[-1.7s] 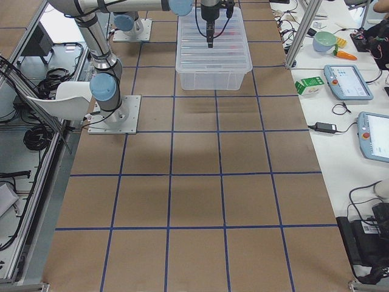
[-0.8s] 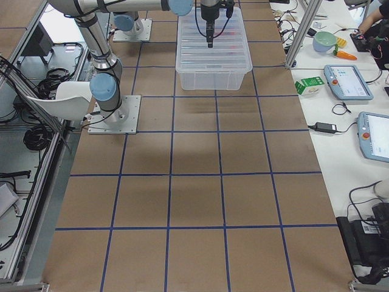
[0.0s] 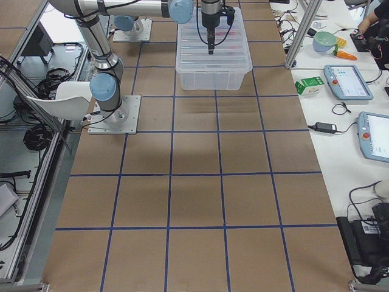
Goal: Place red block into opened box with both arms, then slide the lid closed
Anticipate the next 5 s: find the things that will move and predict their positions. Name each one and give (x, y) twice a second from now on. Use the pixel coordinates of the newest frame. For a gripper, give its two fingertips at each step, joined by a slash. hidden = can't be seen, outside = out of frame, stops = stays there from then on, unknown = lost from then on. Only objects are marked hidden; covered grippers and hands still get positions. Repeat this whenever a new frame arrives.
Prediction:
clear ribbed plastic lid: (213, 40) (213, 40) (213, 41) (214, 44) (214, 47) (214, 54) (214, 60) (214, 66) (213, 69) stops
robot's left gripper: outside outside outside outside outside outside outside outside outside outside/(210, 2) (208, 6)/(209, 11)
robot's right gripper: (211, 41)/(211, 53) (211, 60)/(212, 72) (213, 68)/(213, 80) (215, 71)/(216, 84) (217, 79)/(218, 92) (217, 87)/(219, 100) (217, 95)/(220, 109) (216, 103)/(219, 117) (215, 106)/(217, 122) (215, 105)/(218, 120) (214, 94)/(217, 109)

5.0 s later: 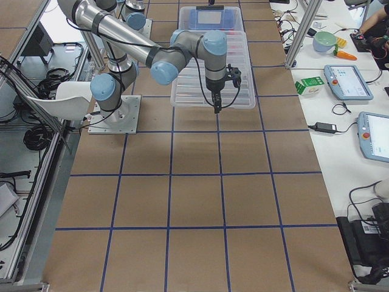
robot's left gripper: (208, 5)/(209, 11) (207, 12)/(208, 18) (207, 16)/(207, 21) (208, 17)/(208, 19) (216, 3)/(216, 5) outside (214, 2)/(214, 4) (209, 17)/(209, 20) (205, 28)/(206, 31) (205, 34)/(205, 37) (204, 38)/(204, 40)
robot's right gripper: (214, 94)/(217, 109) (210, 74)/(213, 89) (212, 61)/(213, 76) (216, 42)/(215, 56) stops

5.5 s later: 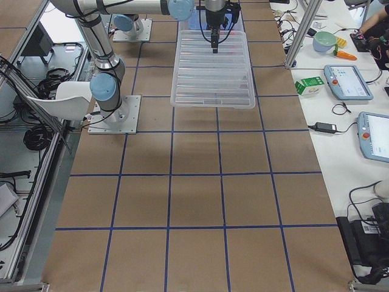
clear ribbed plastic lid: (213, 70) (213, 70) (213, 70) (213, 70) (213, 70) (213, 70) (213, 70) (213, 70) (213, 69) (214, 62) (214, 55)
robot's left gripper: (204, 40)/(204, 42) (206, 34)/(206, 41) (211, 22)/(212, 29) outside/(209, 6) outside outside stops
robot's right gripper: (217, 40)/(216, 53) (217, 40)/(216, 53) (217, 40)/(216, 53) (217, 41)/(216, 53) (218, 46)/(218, 58) (217, 73)/(220, 88) (210, 105)/(212, 121) (209, 116)/(211, 132) (211, 111)/(211, 127) (213, 101)/(214, 116) (215, 89)/(215, 103)

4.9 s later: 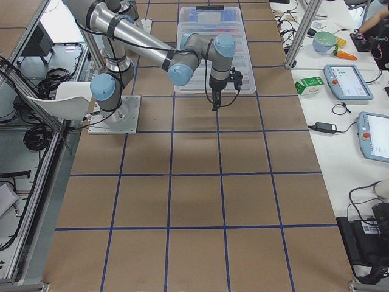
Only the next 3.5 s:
clear ribbed plastic lid: (214, 58) (214, 48) (213, 43) (213, 42) stops
robot's right gripper: (214, 93)/(215, 107) (216, 82)/(216, 95) (216, 75)/(216, 87) (218, 70)/(218, 83) (224, 58)/(225, 71) (216, 42)/(217, 55) (214, 38)/(214, 51) (214, 38)/(214, 51)

